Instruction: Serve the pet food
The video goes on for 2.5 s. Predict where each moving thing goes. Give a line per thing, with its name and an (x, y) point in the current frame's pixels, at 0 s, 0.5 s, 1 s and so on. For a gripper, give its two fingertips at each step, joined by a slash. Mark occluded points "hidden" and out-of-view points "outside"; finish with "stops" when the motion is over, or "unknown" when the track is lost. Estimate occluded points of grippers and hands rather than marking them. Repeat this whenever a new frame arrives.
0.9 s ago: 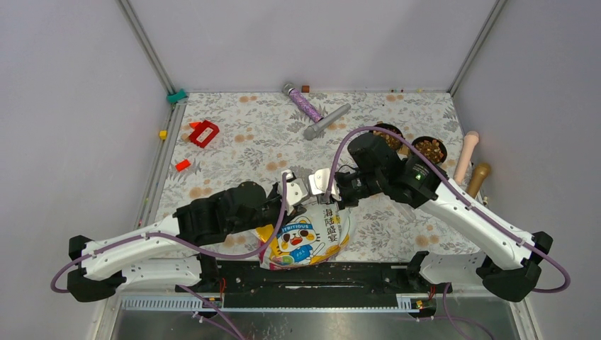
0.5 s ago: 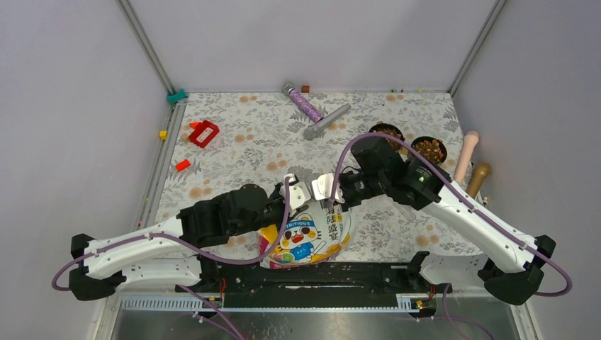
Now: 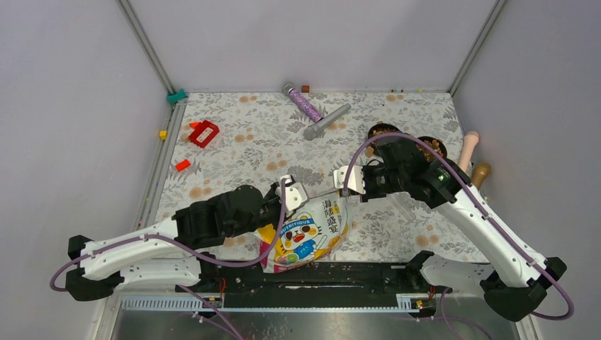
robot's left gripper: (303, 202)/(303, 202) (301, 195)/(306, 207) (289, 177)/(308, 208) (211, 145)/(247, 144) (201, 172)/(230, 161) (182, 177)/(210, 160)
robot's right gripper: (355, 185)/(355, 185) (368, 184)/(367, 174) (369, 195)/(371, 163) (367, 143)/(396, 124) (400, 141)/(433, 148) (414, 171)/(440, 185)

